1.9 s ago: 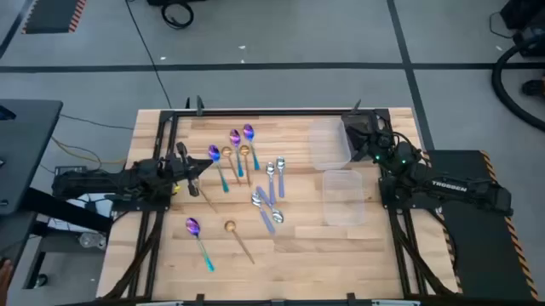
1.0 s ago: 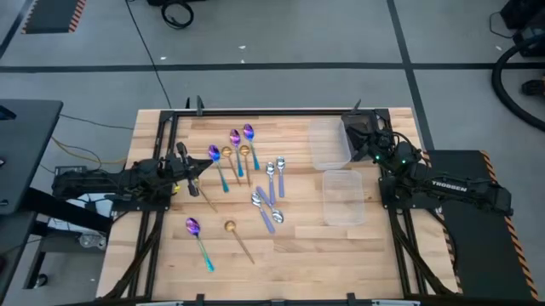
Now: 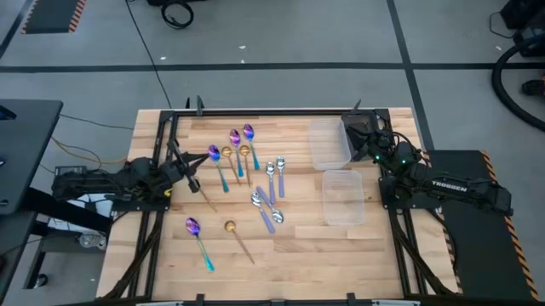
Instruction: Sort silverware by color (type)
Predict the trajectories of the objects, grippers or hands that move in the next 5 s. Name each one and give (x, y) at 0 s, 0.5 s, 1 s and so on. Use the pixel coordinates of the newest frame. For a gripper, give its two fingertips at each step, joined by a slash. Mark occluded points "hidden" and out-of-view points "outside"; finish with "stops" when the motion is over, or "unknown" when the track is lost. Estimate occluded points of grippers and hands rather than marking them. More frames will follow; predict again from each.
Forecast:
robot's left gripper: (209, 154)/(209, 156) (209, 154)/(209, 156) (212, 154)/(212, 155) (219, 165)/(219, 167) (217, 159)/(219, 167) stops
robot's right gripper: (346, 128)/(348, 127) (348, 127)/(349, 125) (333, 135)/(335, 132) (312, 142)/(314, 139) (290, 155)/(292, 151) (278, 168)/(281, 164) (272, 174)/(277, 167) (278, 178)/(284, 171) (281, 180)/(287, 175) (286, 183)/(288, 180) (286, 173)/(288, 171)

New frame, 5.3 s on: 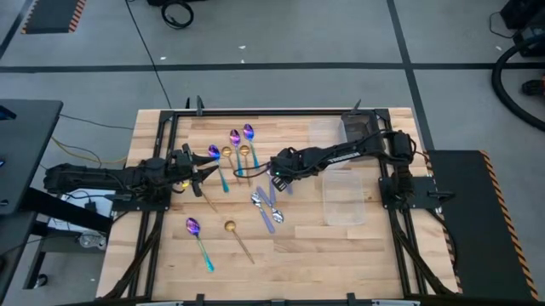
silver spoon with lavender handle: (284, 175) (286, 176) (289, 177) (295, 166) (313, 151) (329, 143) stops
robot's right gripper: (286, 174)/(292, 169) (287, 180)/(291, 177) (288, 182)/(289, 180) (290, 170)/(291, 168) (316, 141)/(318, 139) (327, 142)/(329, 140) (323, 143)/(328, 139) (309, 134)/(316, 129) (281, 152)/(288, 147) (268, 172)/(274, 166) (266, 179)/(274, 171)

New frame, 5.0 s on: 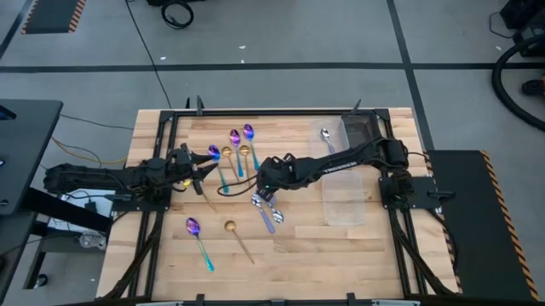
robot's right gripper: (266, 179)/(274, 171) (265, 181)/(274, 173) (267, 186)/(275, 178) (272, 184)/(274, 182) (278, 175)/(278, 174) (278, 172)/(278, 171) (273, 180)/(275, 172) (270, 180)/(271, 174) (272, 181)/(272, 180) (269, 177)/(269, 176) (269, 174)/(269, 174)

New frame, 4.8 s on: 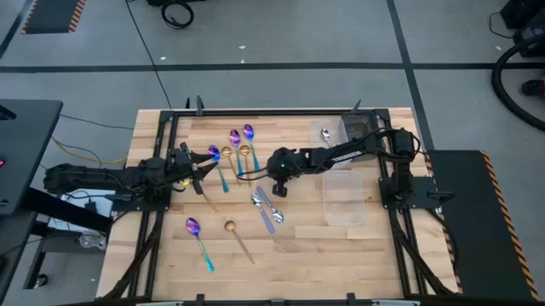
robot's right gripper: (269, 176)/(269, 176) (269, 168)/(269, 168) (275, 150)/(275, 150) (296, 131)/(296, 131) (313, 130)/(313, 130) (323, 135)/(324, 135) (325, 142)/(325, 142) (324, 147)/(324, 147) (318, 143)/(323, 140) (294, 139)/(299, 136) (275, 149)/(279, 145)

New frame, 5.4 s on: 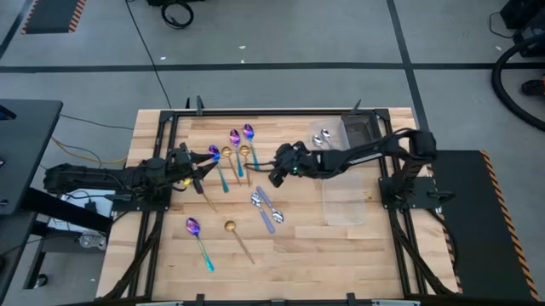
robot's left gripper: (215, 155)/(218, 162) (215, 156)/(218, 163) (216, 159)/(219, 165) (212, 167)/(215, 173) (207, 165)/(211, 169) (208, 175)/(213, 178) (213, 193)/(216, 200) (199, 194)/(200, 201) (208, 184)/(211, 192) (222, 165)/(228, 169) (217, 163)/(228, 168)
robot's right gripper: (271, 162)/(274, 158) (264, 179)/(267, 174) (265, 198)/(268, 192) (266, 193)/(269, 188) (266, 192)/(269, 187) (266, 203)/(268, 197) (273, 208)/(276, 202) (268, 204)/(271, 199) (269, 205)/(271, 199) (275, 201)/(278, 196) (275, 198)/(278, 193)

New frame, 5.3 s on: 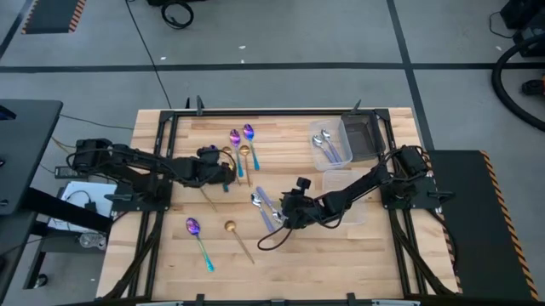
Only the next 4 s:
iridescent purple and teal spoon: (218, 166) (218, 166) (218, 166) (216, 167) (215, 168) (221, 165) (230, 156) (245, 150) (252, 149)
robot's left gripper: (217, 162)/(227, 164) (215, 163)/(225, 165) (212, 168)/(221, 169) (213, 172)/(214, 172) (216, 169)/(217, 170) (222, 166)/(223, 167) (230, 157)/(231, 157) (251, 148)/(251, 148) (256, 146)/(257, 147)
robot's right gripper: (281, 199)/(283, 193) (284, 193)/(286, 187) (282, 198)/(283, 192) (282, 200)/(284, 194) (282, 200)/(284, 194) (280, 199)/(281, 193) (276, 187)/(278, 181) (273, 177)/(275, 170) (268, 171)/(270, 160)

